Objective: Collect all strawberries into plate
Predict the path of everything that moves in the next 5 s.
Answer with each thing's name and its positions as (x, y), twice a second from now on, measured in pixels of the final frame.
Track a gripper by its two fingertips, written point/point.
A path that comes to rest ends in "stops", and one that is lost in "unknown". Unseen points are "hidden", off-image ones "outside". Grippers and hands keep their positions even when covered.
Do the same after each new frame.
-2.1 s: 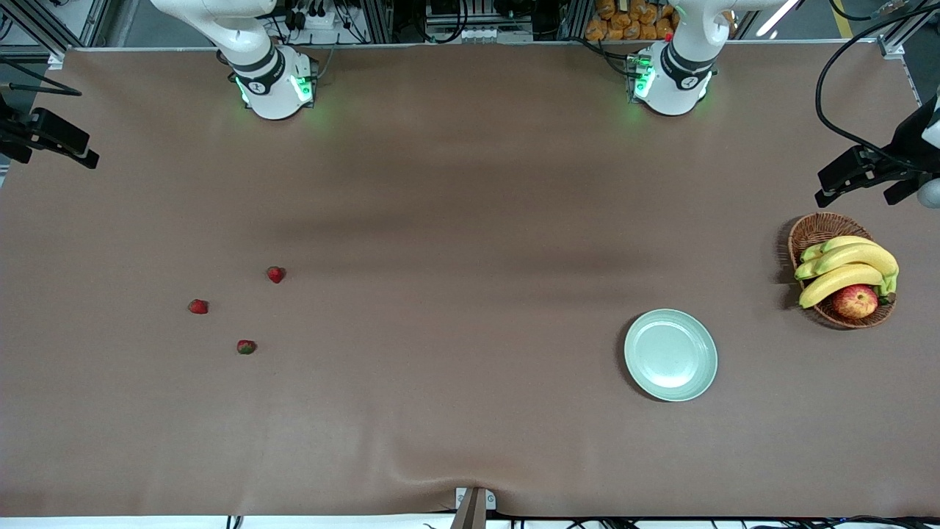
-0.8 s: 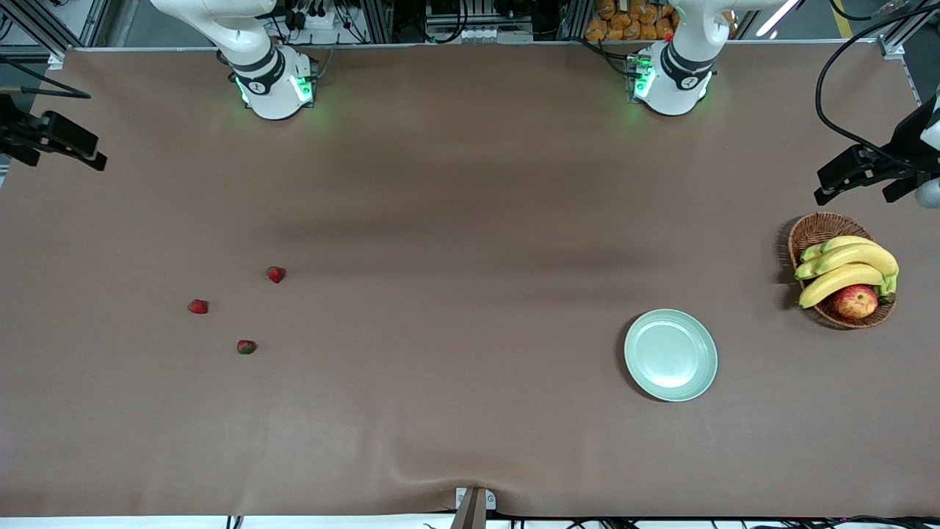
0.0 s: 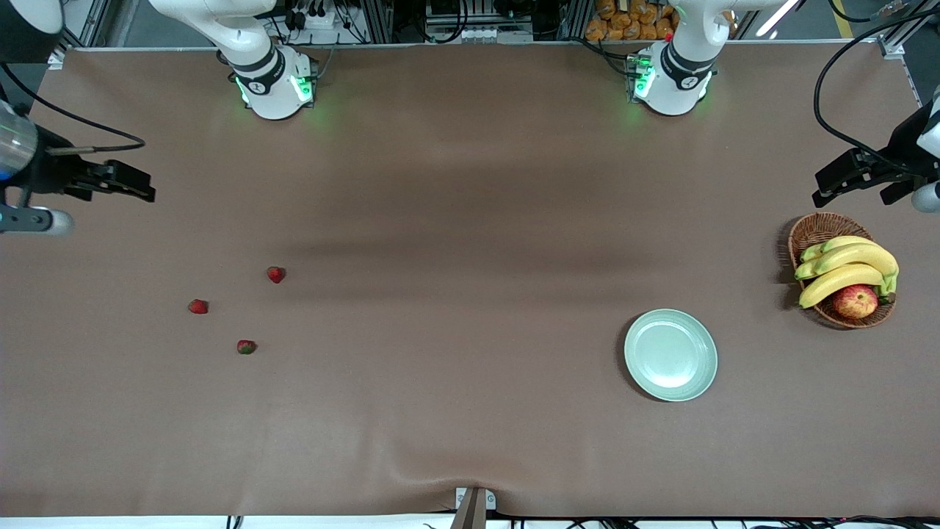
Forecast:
robot's right gripper: (94, 195)/(152, 196) (140, 223)/(195, 220) (221, 267)/(271, 259) (232, 281)/(276, 275) (240, 283)/(281, 274) (254, 270)/(292, 261) (257, 271)/(294, 262) (251, 277)/(288, 270) stops

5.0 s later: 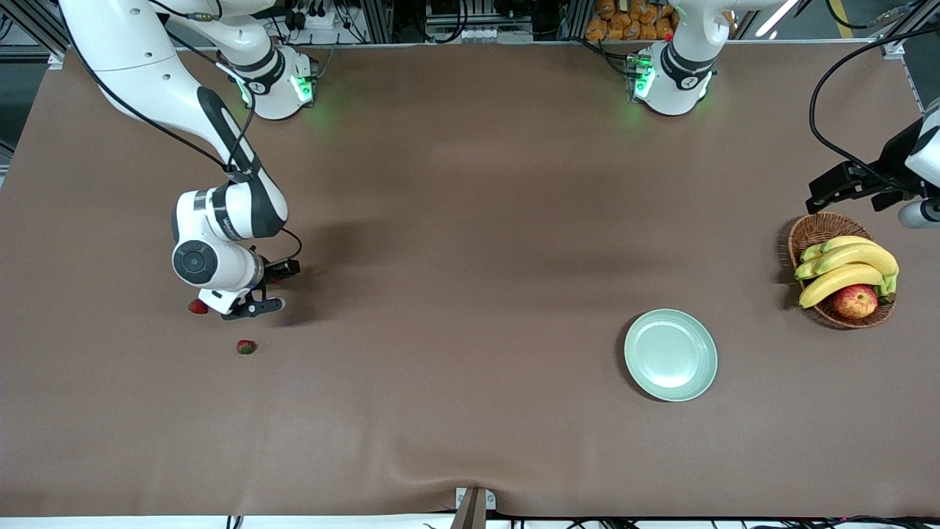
red strawberry: (276, 275) (278, 283) (281, 292) (286, 304) (308, 312) (448, 295) (491, 283) (538, 274) (537, 289) stops
robot's left gripper: (811, 209)/(876, 203) (811, 208)/(876, 203) (810, 209)/(874, 204) (810, 210)/(873, 205) (808, 211)/(872, 207) (807, 212)/(870, 208) (802, 214)/(863, 209) (801, 214)/(863, 209) (799, 215)/(861, 211) (775, 219)/(834, 217) (697, 252)/(750, 256)
robot's right gripper: (254, 278)/(290, 271) (265, 277)/(283, 273) (270, 280)/(283, 277) (267, 304)/(281, 300) (345, 313)/(358, 306) (418, 307)/(430, 299) (513, 275)/(524, 266) (536, 282)/(547, 273) (531, 290)/(552, 273) (525, 305)/(557, 279) (488, 325)/(526, 302)

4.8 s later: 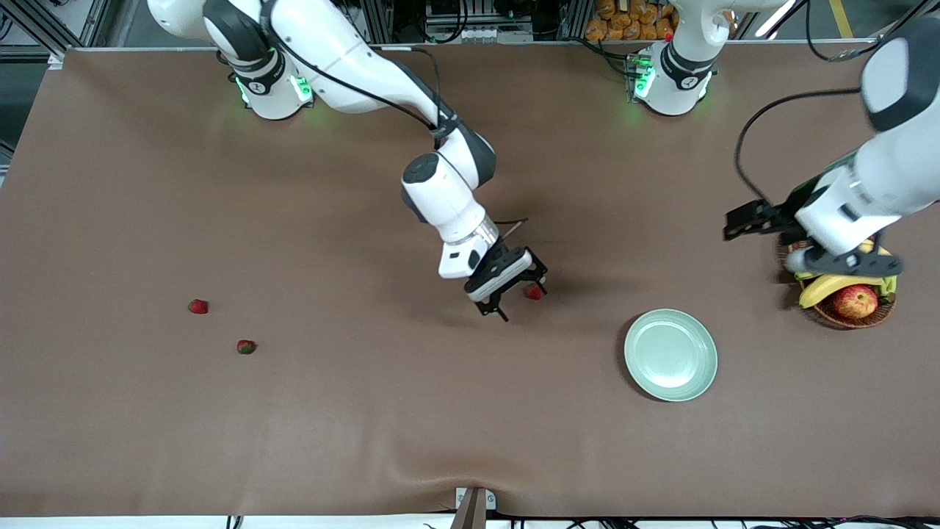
robot's left gripper: (727, 235)/(782, 238) (656, 267)/(707, 269) (565, 289)/(610, 291) (540, 290)/(581, 294) (526, 289)/(563, 293) (530, 287)/(561, 291) (530, 286)/(558, 290) (530, 284)/(553, 287) (539, 286)/(552, 287) (578, 306)/(592, 307) (653, 331)/(667, 335)
robot's right gripper: (508, 319)/(544, 294) (437, 336)/(479, 316) (320, 347)/(363, 339) (231, 364)/(274, 347) (216, 366)/(251, 339) (227, 356)/(259, 330) (231, 348)/(261, 323) (235, 352)/(262, 331) (231, 355)/(259, 334) (237, 352)/(255, 338) (241, 356)/(252, 347)

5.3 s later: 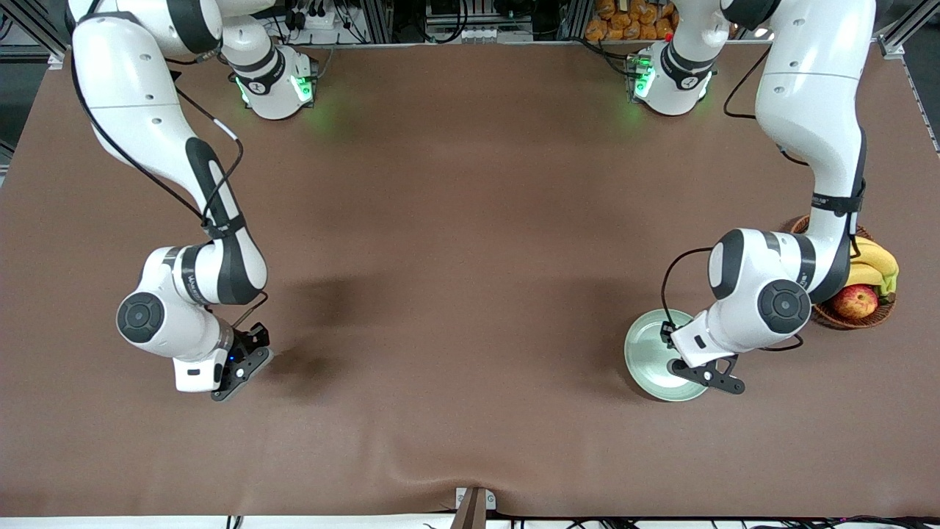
dark red strawberry with green top: hidden hidden (379, 322) (467, 299) (514, 281) (502, 297) (498, 300) (496, 301) stops
robot's left gripper: (678, 336)/(692, 341) (668, 342)/(703, 353) (673, 343)/(716, 357) (669, 342)/(713, 356) (660, 339)/(704, 352) (634, 333)/(678, 342) (619, 330)/(662, 337) (603, 325)/(647, 331) (602, 324)/(645, 328) (550, 308)/(592, 309) (516, 306)/(556, 308)
robot's right gripper: (253, 365)/(264, 354) (309, 354)/(317, 340) (381, 331)/(388, 317) (467, 309)/(473, 295) (515, 291)/(520, 278) (505, 306)/(511, 294) (500, 308)/(506, 297) (496, 308)/(502, 295) (489, 323)/(504, 291) (454, 342)/(474, 305) (384, 358)/(410, 319)

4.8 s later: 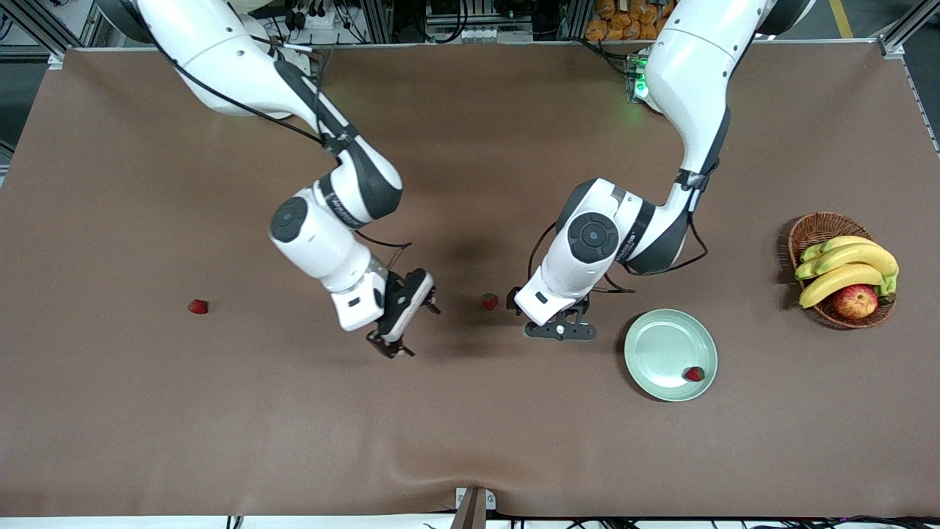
robot's left gripper: (525, 306)/(566, 307) (490, 301)/(529, 303) (469, 284)/(503, 291) (481, 290)/(506, 297) (485, 292)/(506, 297) (491, 295)/(504, 298) (535, 309)/(549, 311) (639, 323)/(654, 328) (663, 335)/(678, 340) (651, 335)/(693, 348) (652, 335)/(694, 349)
robot's right gripper: (413, 353)/(437, 314) (337, 370)/(368, 332) (258, 373)/(292, 340) (175, 360)/(210, 332) (143, 346)/(179, 323) (150, 327)/(185, 314) (166, 311)/(203, 298) (171, 323)/(206, 303) (179, 317)/(213, 297) (185, 315)/(212, 298) (191, 311)/(203, 303)

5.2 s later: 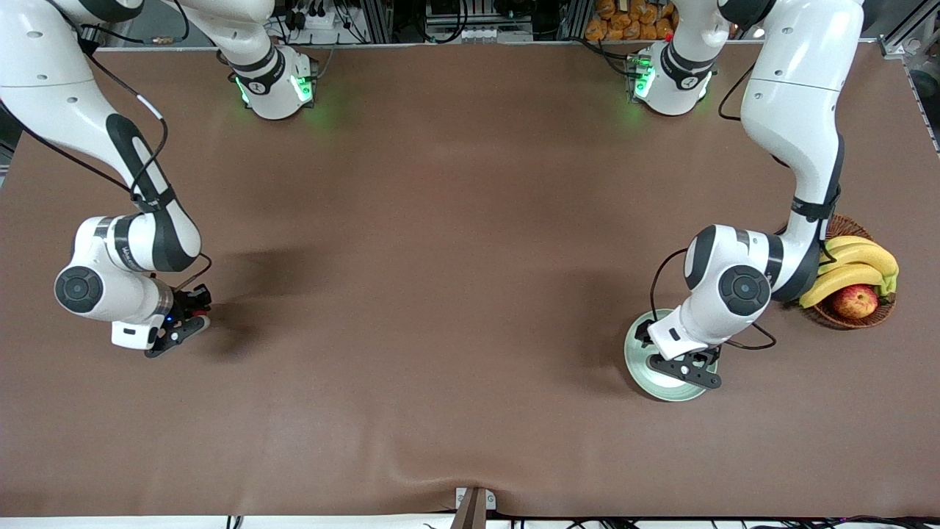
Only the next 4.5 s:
red strawberry: (198, 310) (257, 329) (318, 332) (404, 309) (474, 296) (497, 301) (500, 301) (502, 301) (502, 301) hidden
robot's left gripper: (653, 335)/(694, 349) (652, 338)/(694, 351) (653, 338)/(694, 351) (651, 340)/(693, 354) (649, 342)/(692, 355) (635, 337)/(677, 352) (596, 328)/(638, 337) (531, 302)/(572, 306) (499, 293)/(539, 297) (488, 294)/(527, 301)
robot's right gripper: (193, 315)/(205, 307) (247, 336)/(259, 326) (317, 338)/(327, 327) (413, 316)/(421, 303) (479, 306)/(484, 293) (493, 315)/(502, 293) (468, 340)/(486, 305) (431, 341)/(457, 304) (309, 324)/(348, 290) (189, 283)/(240, 261)

